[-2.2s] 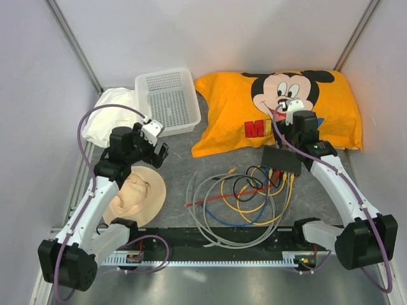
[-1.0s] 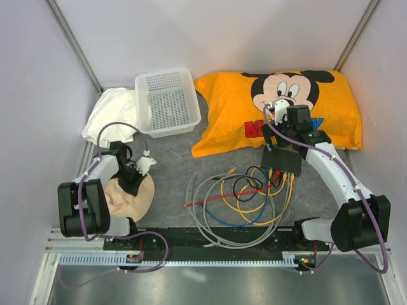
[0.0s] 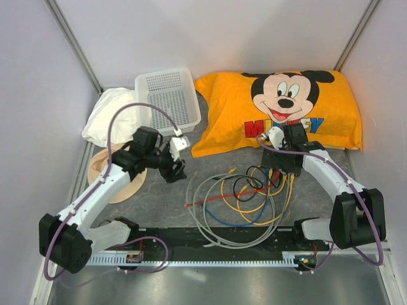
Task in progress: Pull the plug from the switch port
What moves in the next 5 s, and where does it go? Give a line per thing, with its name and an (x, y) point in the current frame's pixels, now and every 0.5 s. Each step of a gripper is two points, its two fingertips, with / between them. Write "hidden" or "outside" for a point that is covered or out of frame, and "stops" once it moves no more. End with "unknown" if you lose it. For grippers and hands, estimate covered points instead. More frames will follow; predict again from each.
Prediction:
black network switch: (281, 161) (281, 159) (275, 156) (267, 155) (266, 154) (266, 155) (262, 167) (252, 187) (246, 193) stops
red network cable: (237, 193) (237, 192) (235, 192) (230, 192) (229, 191) (227, 189) (219, 187) (202, 183) (192, 180) stops
blue network cable: (242, 208) (242, 207) (240, 206) (235, 207) (235, 207) (235, 203) (219, 197) (193, 192) (186, 191) stops
yellow network cable: (251, 193) (251, 192) (248, 190) (243, 190) (243, 190) (244, 190) (230, 191) (207, 192) (201, 193) stops
yellow network cable: (263, 203) (263, 202) (262, 200) (260, 198) (260, 198) (260, 198) (246, 202) (222, 209) (215, 210) stops
grey coiled cable: (231, 212) (232, 212) (232, 211) (229, 212) (229, 212) (227, 210) (211, 202) (188, 192) (182, 189) stops
black cable: (254, 182) (254, 182) (252, 180) (248, 180) (247, 180) (247, 180) (235, 181) (214, 185) (207, 187) stops
robot's left gripper: (180, 163)/(186, 175) (188, 183)/(191, 195) (190, 176)/(193, 189) (207, 195)/(206, 207) (211, 225)/(211, 225) (209, 218)/(209, 218) (191, 178)/(191, 178) (180, 149)/(180, 149) (188, 130)/(194, 139) (231, 176)/(232, 179) (225, 181)/(227, 184)
robot's right gripper: (284, 168)/(298, 153) (282, 169)/(292, 153) (279, 167)/(288, 153) (257, 159)/(269, 150) (268, 147)/(280, 139) (278, 141)/(287, 133) (274, 151)/(282, 142) (249, 174)/(257, 164) (248, 161)/(258, 152) (258, 160)/(268, 155) (259, 170)/(269, 163)

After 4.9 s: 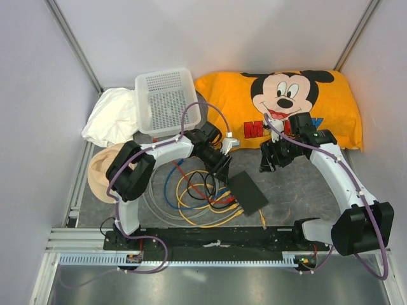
black network switch: (246, 193) (246, 193) (246, 193) (246, 193) (247, 193) (247, 193) (247, 193) (247, 193) (251, 189) (254, 185) (254, 184)
blue network cable: (186, 191) (186, 191) (185, 191) (185, 191) (185, 191) (185, 191) (185, 191) (186, 190) (189, 187) (192, 184) (192, 184)
yellow network cable: (201, 193) (200, 193) (200, 193) (200, 193) (200, 193) (200, 193) (200, 193) (201, 192) (204, 187) (207, 183) (207, 183)
yellow network cable: (215, 210) (214, 210) (214, 210) (214, 210) (214, 210) (214, 210) (214, 210) (214, 210) (217, 205) (218, 202) (218, 201)
black cable: (205, 187) (202, 187) (200, 187) (200, 187) (200, 187) (200, 187) (200, 187) (201, 186) (204, 183) (206, 179) (207, 179)
robot's right gripper: (259, 169)/(270, 163) (255, 174)/(263, 166) (245, 185)/(251, 176) (242, 183)/(250, 176) (242, 183)/(250, 176) (242, 183)/(250, 175) (242, 182)/(250, 175) (243, 182)/(251, 175) (238, 173)/(238, 173) (243, 179)/(243, 179) (244, 175)/(244, 175)

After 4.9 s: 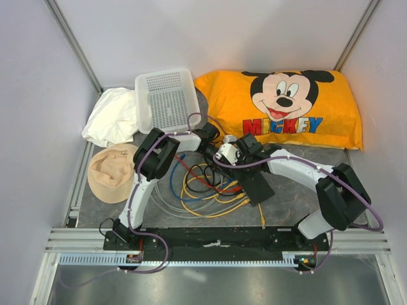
blue network cable: (192, 184) (191, 184) (188, 185) (178, 182) (177, 181) (177, 181) (177, 181) (168, 176) (165, 172) stops
yellow network cable: (207, 183) (207, 183) (206, 183) (204, 182) (203, 180) (203, 180) (203, 180) (202, 179) stops
grey coiled cable: (186, 184) (186, 184) (184, 184) (179, 186) (175, 187) (175, 187) (175, 186) (174, 185) (176, 180) stops
robot's left gripper: (232, 178)/(233, 178) (231, 180)/(231, 180) (226, 182)/(226, 182) (215, 178)/(217, 179) (180, 161)/(187, 167) (165, 183)/(170, 192) (173, 199)/(173, 201) (151, 198)/(151, 198) (144, 163)/(149, 173) (194, 139)/(200, 148) (223, 164)/(226, 165)
robot's right gripper: (244, 175)/(244, 175) (244, 174)/(244, 174) (242, 171)/(242, 171) (241, 168)/(241, 168) (241, 168)/(241, 168) (243, 170)/(243, 170) (244, 171)/(244, 171) (246, 172)/(246, 172) (246, 172)/(246, 172) (251, 170)/(251, 170) (258, 174)/(258, 174)

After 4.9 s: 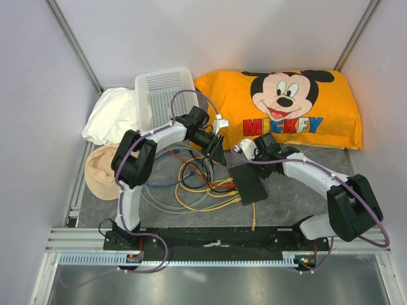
yellow network cable: (201, 177) (201, 177) (201, 177) (201, 177) (201, 177) (201, 176) (202, 175) (203, 174) (201, 174) (197, 172) (193, 169)
robot's left gripper: (223, 163)/(226, 165) (231, 176)/(234, 177) (231, 179)/(233, 180) (231, 182)/(233, 182) (232, 182)/(232, 182) (233, 181)/(234, 181) (237, 177)/(238, 177) (235, 177)/(235, 177) (231, 177)/(232, 177) (226, 168)/(226, 168) (205, 142)/(205, 142)
robot's right gripper: (258, 174)/(258, 174) (251, 176)/(251, 176) (248, 178)/(248, 178) (245, 175)/(245, 175) (245, 175)/(245, 175) (245, 175)/(245, 175) (244, 178)/(244, 178) (242, 174)/(242, 174) (241, 170)/(241, 170) stops

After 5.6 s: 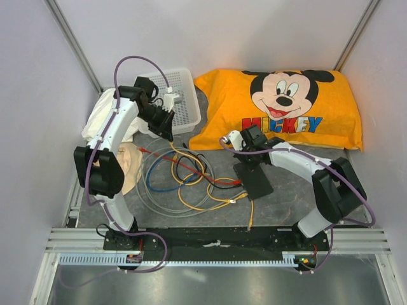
blue network cable: (167, 174) (167, 174) (167, 174) (167, 174) (167, 174) (170, 174) (175, 173) stops
yellow network cable: (188, 166) (188, 166) (194, 166) (194, 166) (194, 167) (197, 167) (202, 165) stops
black cable: (197, 170) (197, 170) (200, 170) (200, 170) (200, 170) (203, 171) (208, 168) stops
robot's left gripper: (172, 140)/(172, 140) (166, 141)/(167, 141) (168, 129)/(173, 132) (210, 128)/(214, 131) (225, 156)/(225, 156) (230, 176)/(230, 176) (239, 165)/(239, 165) (240, 157)/(242, 158) (238, 165)/(241, 166) (239, 174)/(242, 173) (242, 174)/(244, 173)
robot's right gripper: (246, 166)/(246, 166) (250, 159)/(250, 159) (253, 135)/(253, 135) (243, 155)/(254, 144) (254, 172)/(264, 161) (267, 170)/(268, 169) (271, 172)/(271, 172) (268, 160)/(268, 160) (259, 171)/(259, 171) (259, 175)/(259, 175) (258, 175)/(258, 175)

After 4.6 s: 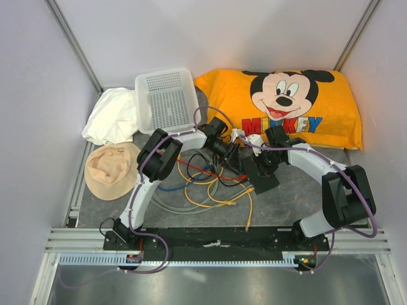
beige bucket hat: (113, 172) (113, 172) (113, 172) (113, 172) (113, 172) (113, 172) (113, 172) (113, 172) (111, 173) (108, 174) (106, 175)
red network cable: (196, 166) (196, 167) (195, 171) (195, 172) (195, 172) (194, 172) (191, 172) (180, 169) (163, 165) (157, 164) (156, 166)
blue network cable: (176, 173) (176, 174) (175, 175) (175, 175) (175, 175) (175, 175) (175, 175) (172, 174) (162, 169) (156, 164) (155, 165)
yellow network cable: (202, 165) (202, 166) (201, 169) (201, 169) (201, 170) (201, 170) (201, 170) (195, 169) (181, 164) (174, 159) (174, 159)
yellow network cable: (220, 196) (220, 197) (220, 198) (220, 198) (220, 198) (220, 198) (220, 198) (218, 198) (215, 192) (214, 184) (214, 184)
grey coiled cable: (182, 179) (182, 180) (181, 182) (181, 182) (181, 182) (181, 182) (180, 182) (176, 182) (168, 183) stops
black cable: (209, 168) (209, 169) (207, 173) (207, 174) (207, 174) (207, 174) (207, 174) (202, 173) (190, 166) (184, 159) (184, 159)
robot's left gripper: (240, 174)/(243, 173) (242, 175)/(244, 174) (239, 178)/(241, 177) (243, 175)/(244, 174) (244, 178)/(246, 177) (245, 178)/(245, 178) (241, 179)/(242, 179) (232, 181)/(232, 181) (201, 151)/(202, 151) (183, 135)/(183, 135) (183, 138)/(184, 138)

